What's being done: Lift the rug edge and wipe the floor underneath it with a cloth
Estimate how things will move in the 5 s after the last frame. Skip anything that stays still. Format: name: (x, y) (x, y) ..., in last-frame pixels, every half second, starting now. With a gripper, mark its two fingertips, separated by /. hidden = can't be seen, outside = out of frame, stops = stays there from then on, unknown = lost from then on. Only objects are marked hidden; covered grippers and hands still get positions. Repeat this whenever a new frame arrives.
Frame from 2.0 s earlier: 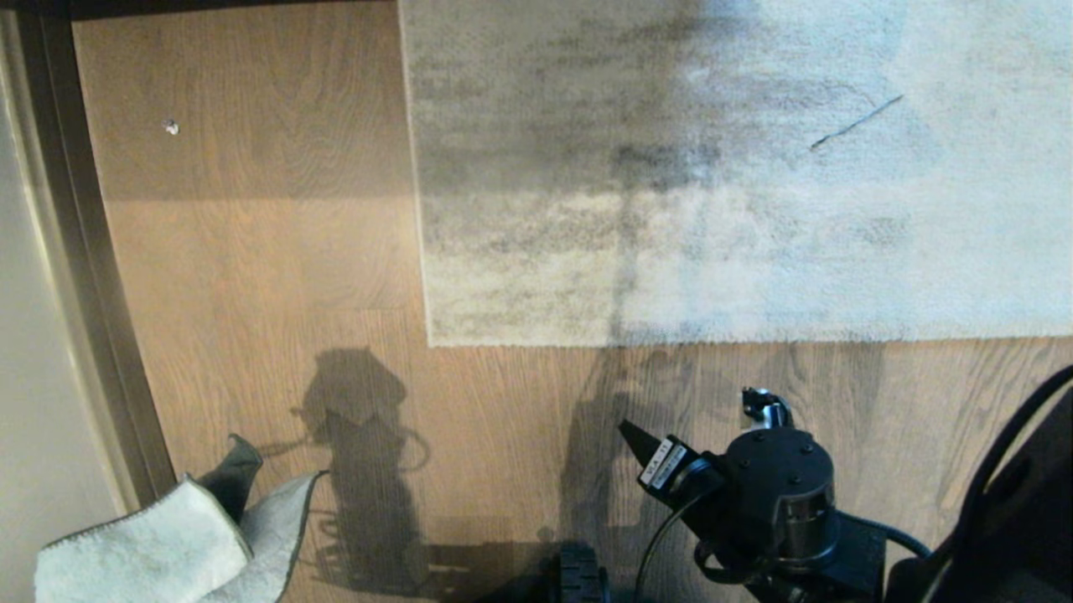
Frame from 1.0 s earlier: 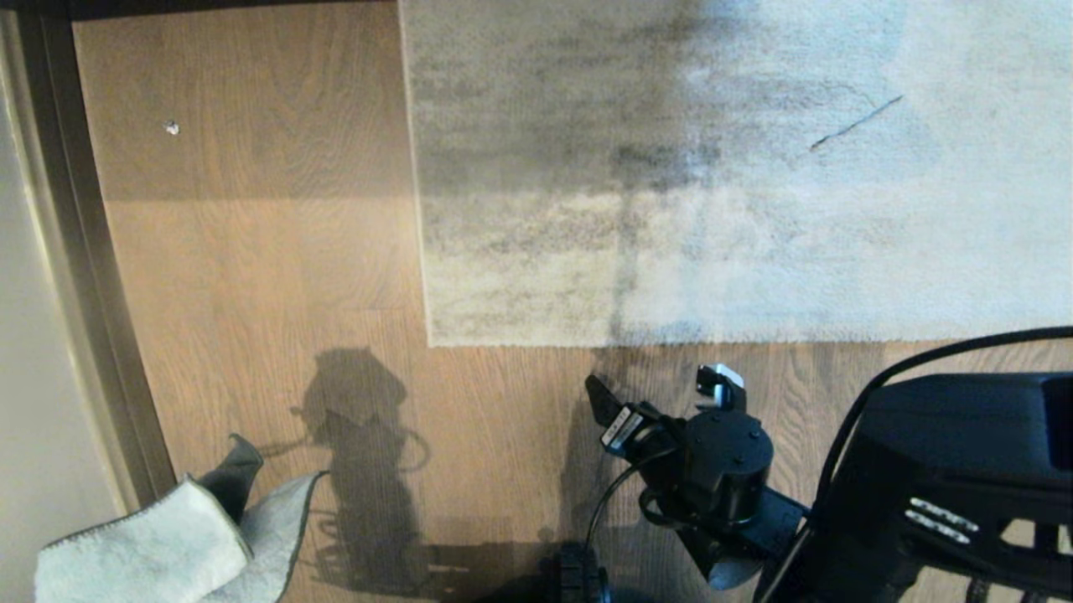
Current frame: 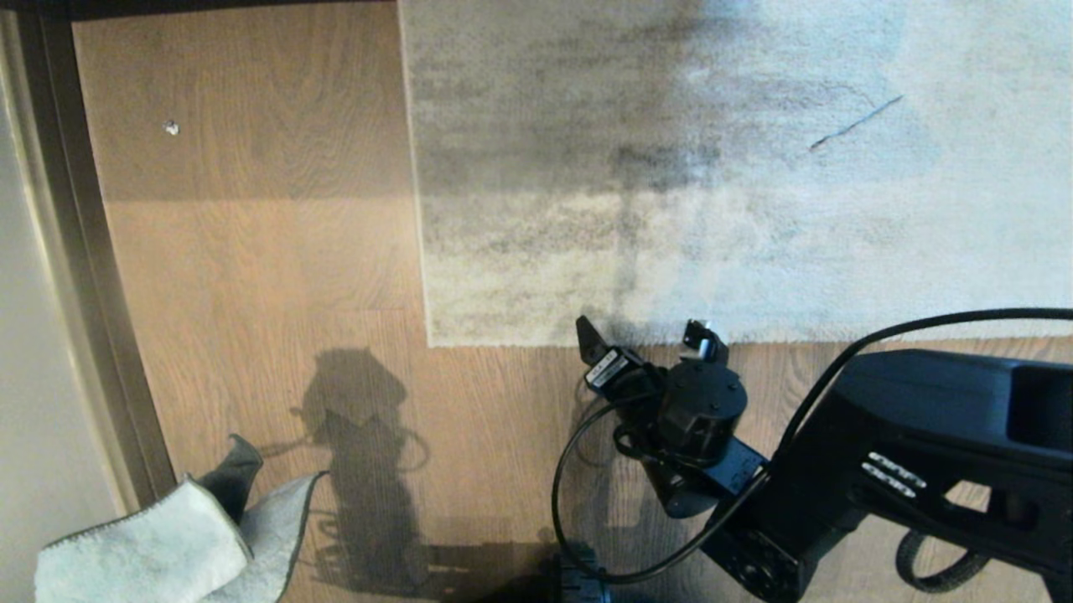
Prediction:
robot's right gripper: (560, 322)/(610, 355) (533, 334)/(585, 363) (523, 338)/(576, 366) (519, 335)/(571, 363) (533, 313)/(582, 343) (531, 299)/(582, 329) (526, 296)/(582, 326) (514, 307)/(576, 333) (513, 301)/(571, 332) (515, 301)/(559, 343) (504, 296)/(545, 339)

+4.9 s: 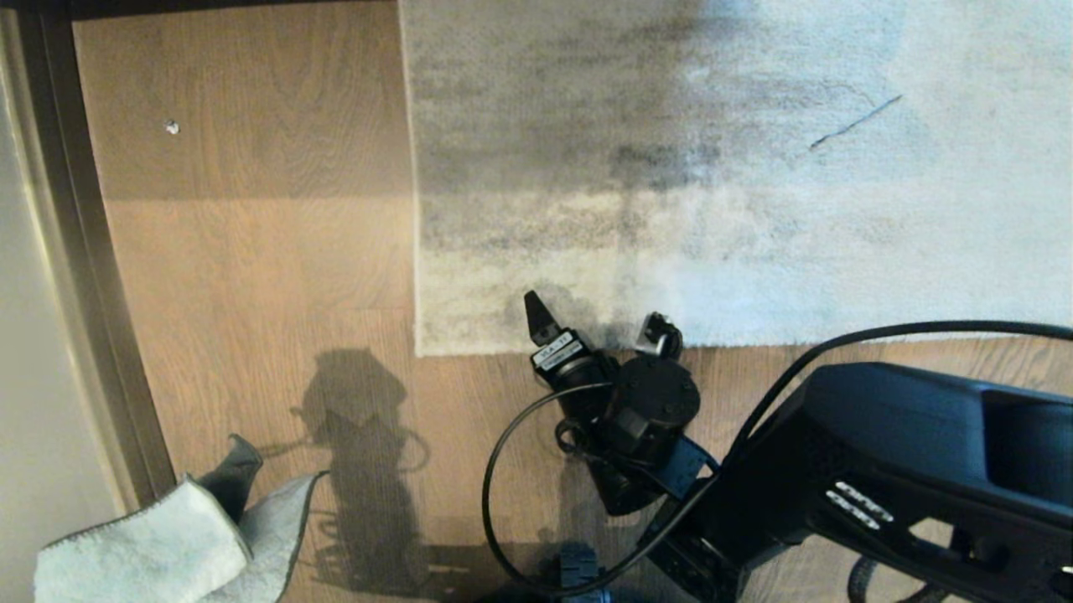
beige and gray rug: (739, 173) (739, 173) (738, 173) (738, 172) (739, 170) (743, 166) (751, 161) (763, 157) (780, 153) (799, 148) (816, 143)
robot's right gripper: (505, 294)/(547, 337) (496, 294)/(537, 335) (503, 287)/(535, 318) (520, 299)/(524, 303) (521, 297)/(525, 302) (530, 277)/(534, 281) (553, 249)/(556, 255) (586, 215)/(588, 222) (630, 190)/(630, 198) (661, 158)/(661, 167) (701, 134)/(699, 145)

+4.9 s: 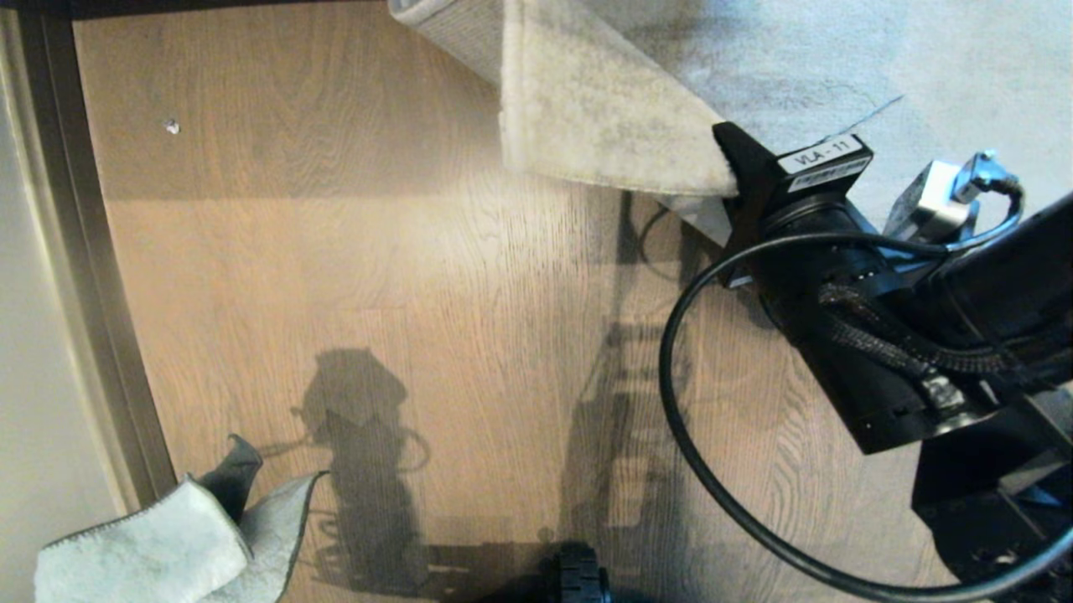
beige and gray rug: (811, 144) (828, 140) (835, 139) (830, 142) (826, 142) (824, 142) (819, 144) stops
light gray cloth: (181, 544) (181, 544) (181, 544) (181, 544) (171, 536) (158, 507) (196, 455) (259, 394) (354, 340) (456, 287) (480, 280)
robot's left gripper: outside outside outside outside outside outside (56, 532)/(60, 533) (161, 446)/(164, 447) (307, 367)/(310, 367) (429, 314)/(431, 313) (473, 282)/(475, 281)
robot's right gripper: (693, 141)/(691, 152) (719, 121)/(714, 133) (724, 134)/(717, 146) (715, 153)/(709, 165) (713, 158)/(707, 169) (712, 161)/(707, 172) (703, 166)/(699, 178) (686, 173)/(682, 183) (686, 164)/(682, 175) (691, 160)/(688, 171) (695, 162)/(691, 173)

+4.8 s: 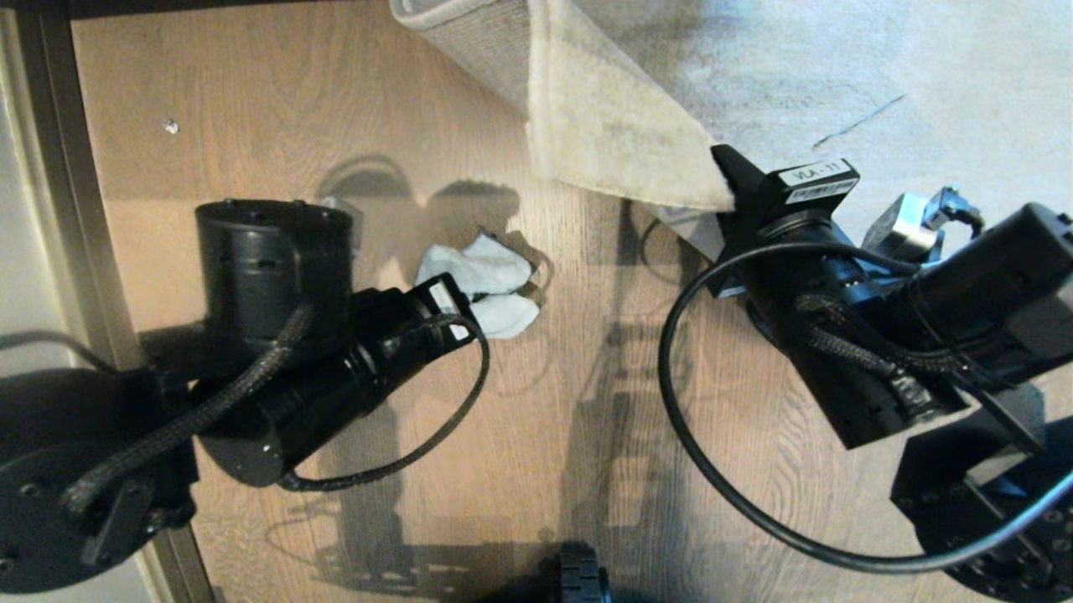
light gray cloth: (478, 288) (483, 268) (452, 226) (384, 193) (302, 209) (329, 320) (397, 341) (470, 300) (496, 268) (430, 205) (349, 194)
robot's left gripper: (463, 302)/(465, 301) (472, 251)/(473, 250) (413, 190)/(415, 189) (308, 160)/(309, 158) (217, 237)/(219, 235) (229, 370)/(231, 369) (351, 392)/(353, 391) (483, 305)/(485, 304) (471, 227)/(473, 225) (372, 166)/(373, 164) (266, 179)/(268, 177)

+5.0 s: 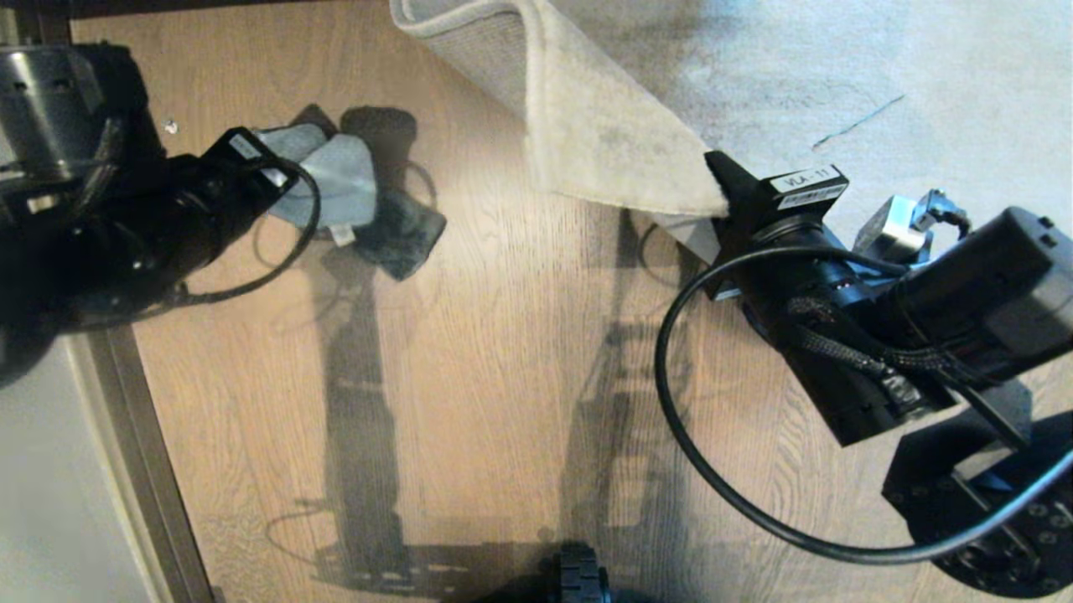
light gray cloth: (349, 194) (268, 303) (296, 418) (363, 432) (436, 378) (510, 324) (502, 296) (473, 276) (444, 255) (375, 278) (371, 298)
robot's left gripper: (266, 179)/(268, 177) (194, 331)/(197, 330) (219, 504)/(222, 504) (292, 520)/(295, 521) (425, 431)/(427, 431) (517, 351)/(520, 351) (516, 310)/(518, 310) (463, 269)/(465, 268) (386, 227)/(388, 226) (287, 272)/(289, 271) (312, 342)/(315, 342)
robot's right gripper: (686, 167)/(683, 177) (686, 165)/(683, 175) (684, 168)/(681, 178) (677, 175)/(674, 184) (678, 177)/(675, 187) (688, 176)/(685, 186) (704, 178)/(701, 188) (696, 179)/(693, 188) (690, 178)/(687, 188) (685, 183)/(682, 192) (684, 185)/(681, 194)

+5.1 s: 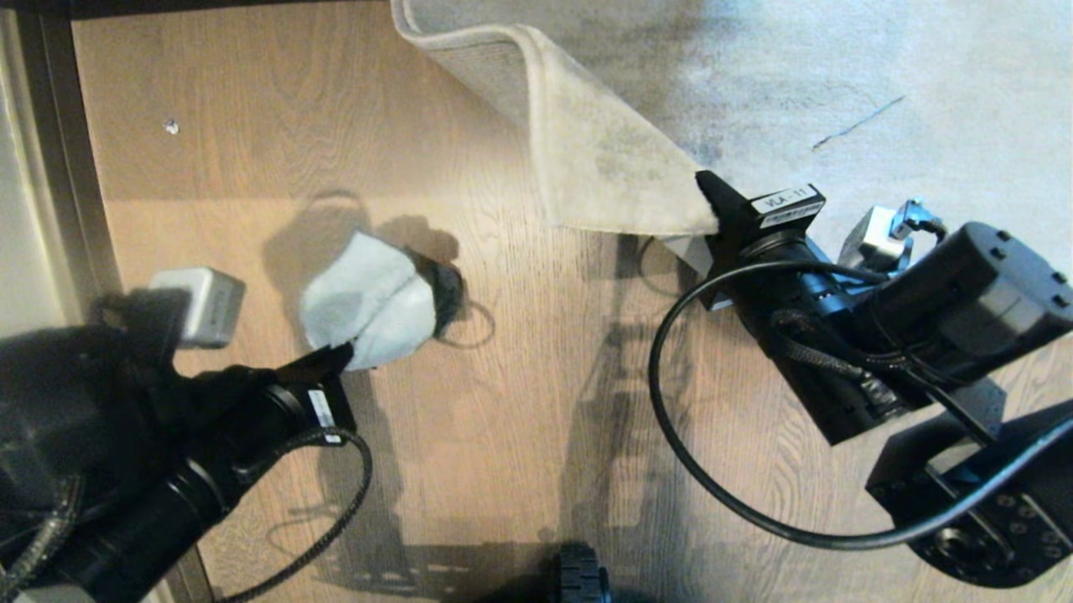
light gray cloth: (379, 303) (448, 355) (466, 361) (476, 354) (486, 319) (475, 276) (432, 233) (347, 205) (309, 246) (283, 305) (268, 340)
robot's left gripper: (346, 353)/(349, 353) (416, 397)/(418, 397) (436, 405)/(439, 406) (450, 395)/(452, 395) (465, 333)/(467, 333) (449, 246)/(451, 246) (377, 202)/(379, 201) (266, 179)/(268, 178) (204, 223)/(207, 222) (188, 343)/(190, 342) (247, 403)/(249, 403)

